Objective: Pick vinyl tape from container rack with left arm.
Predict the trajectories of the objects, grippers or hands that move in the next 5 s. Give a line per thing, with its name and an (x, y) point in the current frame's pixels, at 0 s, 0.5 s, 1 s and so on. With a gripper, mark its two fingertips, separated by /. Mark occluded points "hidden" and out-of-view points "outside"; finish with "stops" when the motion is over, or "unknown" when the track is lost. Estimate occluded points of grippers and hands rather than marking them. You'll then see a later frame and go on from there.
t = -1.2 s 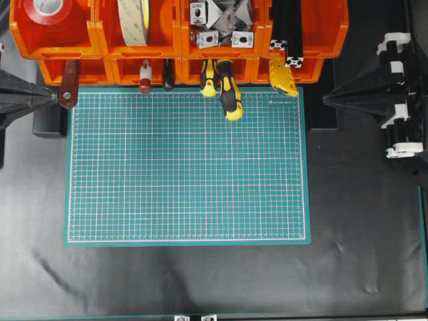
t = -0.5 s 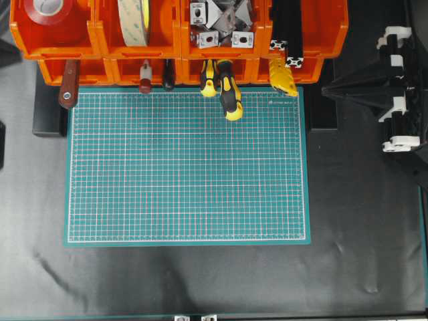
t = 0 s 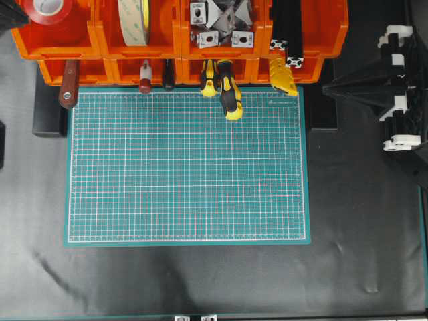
red vinyl tape roll: (48, 6) (48, 6) (49, 6) (50, 5) (55, 14) (78, 60) (102, 106) (167, 177) (166, 184) (168, 183) hidden
robot's left gripper: (31, 18)/(31, 24) (42, 2)/(42, 44) outside/(53, 56) (61, 1)/(61, 56) (61, 18)/(60, 34) outside (98, 115)/(94, 136) (166, 189)/(162, 205) (167, 196)/(164, 209) (169, 194)/(166, 207) (173, 168)/(163, 216)
robot's right gripper: (332, 89)/(331, 81) (333, 93)/(332, 85) (334, 97)/(333, 89) (336, 96)/(336, 89) (348, 93)/(347, 85) (360, 89)/(359, 81) (361, 89)/(360, 81) (361, 89)/(360, 81) stops

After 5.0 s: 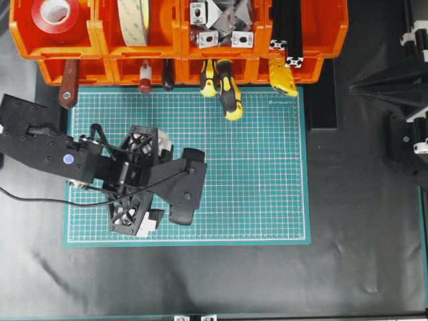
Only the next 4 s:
robot's left gripper: (173, 168)/(163, 216) (155, 166)/(144, 216) (59, 130)/(42, 190) outside outside outside outside outside outside
robot's right gripper: (364, 88)/(363, 79) (364, 88)/(363, 79) (366, 87)/(365, 78) (368, 86)/(367, 78) (375, 84)/(374, 75) (384, 84)/(383, 75) (381, 87)/(380, 78) stops

